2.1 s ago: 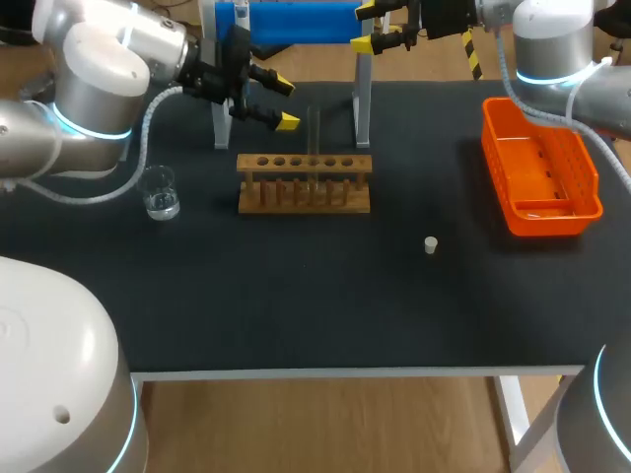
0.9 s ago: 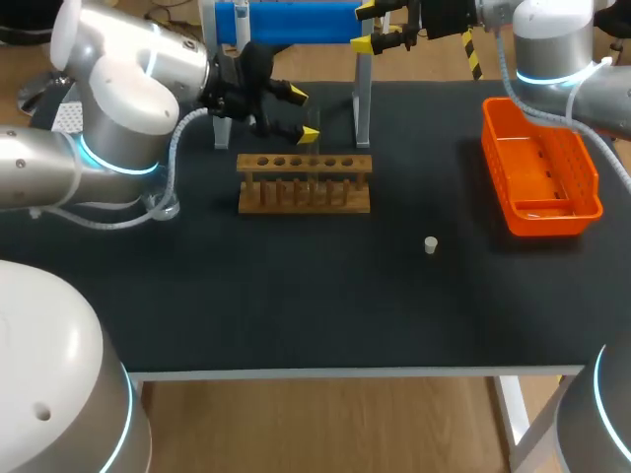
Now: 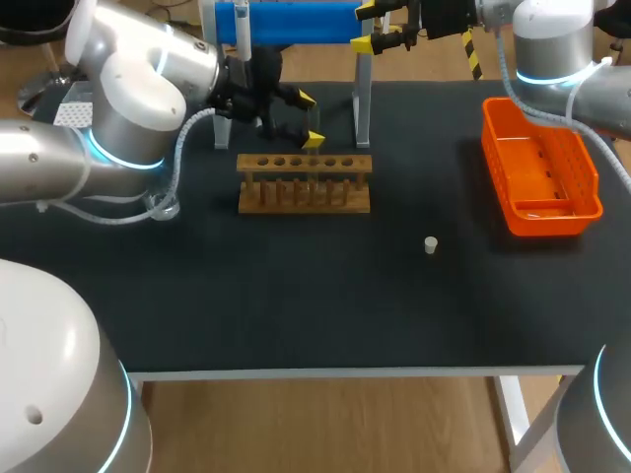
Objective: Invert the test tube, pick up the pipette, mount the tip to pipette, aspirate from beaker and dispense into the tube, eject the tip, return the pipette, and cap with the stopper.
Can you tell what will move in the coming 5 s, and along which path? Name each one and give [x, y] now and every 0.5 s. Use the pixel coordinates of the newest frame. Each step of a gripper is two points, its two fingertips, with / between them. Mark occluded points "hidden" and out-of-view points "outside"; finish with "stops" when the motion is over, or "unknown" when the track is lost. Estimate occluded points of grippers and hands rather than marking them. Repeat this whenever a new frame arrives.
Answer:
robot's right gripper: [348, 45]/[352, 17] [348, 45]/[352, 17] [349, 45]/[352, 17] [422, 83]/[427, 54] [486, 167]/[495, 137] [488, 192]/[503, 159] [485, 206]/[501, 172] [482, 236]/[498, 202] [458, 250]/[479, 219] [446, 252]/[461, 232] [429, 259]/[451, 232]

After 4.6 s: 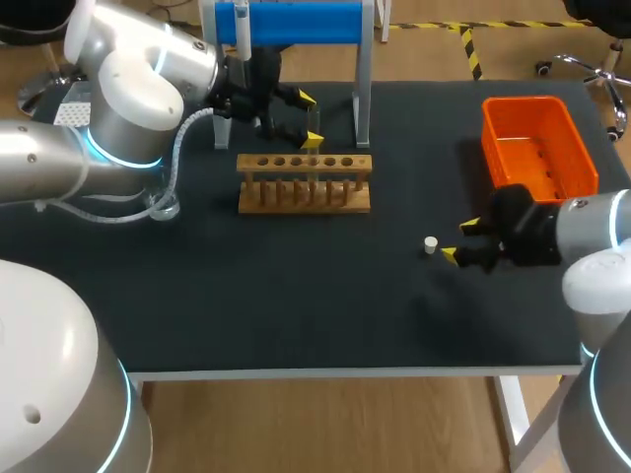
small white stopper: [431, 244] [431, 244] [431, 244] [431, 244] [431, 244] [431, 244] [431, 244] [431, 244] [430, 244] [424, 223] [428, 189]
robot's right gripper: [442, 253]/[458, 232] [426, 259]/[449, 232] [419, 256]/[442, 231] [418, 252]/[438, 232] [419, 252]/[436, 235] [415, 252]/[433, 234] [416, 250]/[431, 236] [418, 249]/[432, 237] [424, 245]/[429, 240] [414, 226]/[420, 222] [428, 183]/[431, 177]

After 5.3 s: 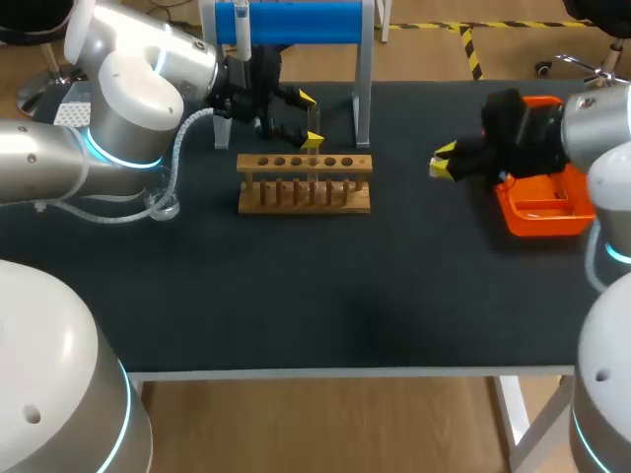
small white stopper: [436, 168] [447, 159] [457, 156] [409, 123] [363, 104] [329, 97] [322, 94] stops
robot's right gripper: [429, 167]/[432, 160] [445, 158]/[447, 151] [452, 155]/[453, 148] [403, 122]/[405, 115] [356, 105]/[358, 99] [323, 97]/[325, 91] [315, 94]/[318, 88] stops

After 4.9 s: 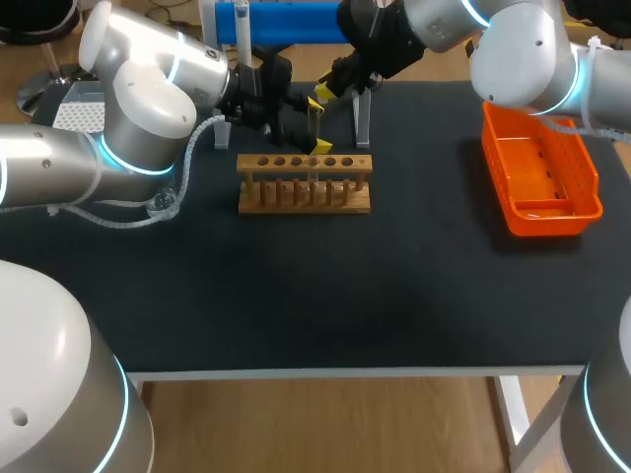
small white stopper: [322, 94] [318, 96] [315, 100] stops
robot's right gripper: [316, 94]/[318, 88] [312, 97]/[315, 91] [310, 99]/[313, 94] [310, 106]/[313, 101] [307, 101]/[310, 95] [308, 107]/[311, 102] [309, 103]/[312, 97] stops

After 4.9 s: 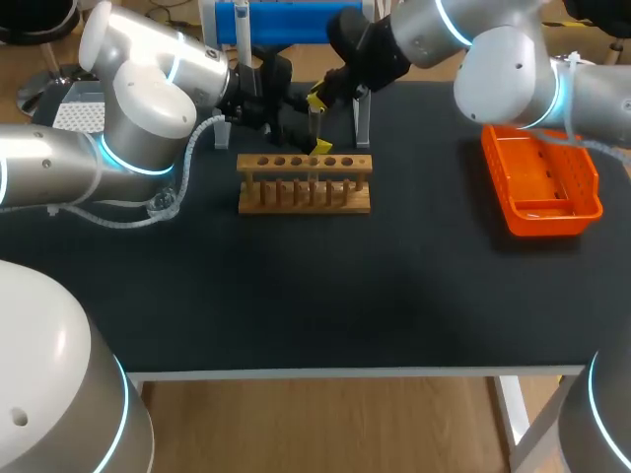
robot's left gripper: [323, 114]/[330, 146] [323, 114]/[330, 146] [323, 114]/[330, 146] [323, 114]/[330, 146] [323, 114]/[330, 146] [323, 114]/[330, 146] [321, 114]/[328, 145] [313, 114]/[322, 145] stops
robot's right gripper: [308, 103]/[311, 97] [307, 101]/[310, 96] [309, 109]/[312, 103] [310, 115]/[313, 108] [306, 117]/[321, 89] [312, 112]/[323, 83] [318, 113]/[324, 83] [318, 107]/[323, 78] [318, 105]/[322, 72] [316, 98]/[318, 77] [308, 90]/[308, 90]

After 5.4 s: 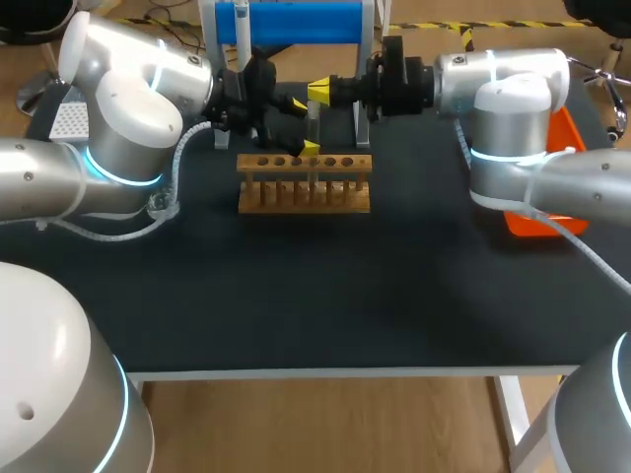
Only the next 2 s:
robot's right gripper: [304, 92]/[304, 92] [304, 99]/[304, 99] [302, 99]/[302, 99] [305, 88]/[305, 85] [338, 94]/[343, 66]

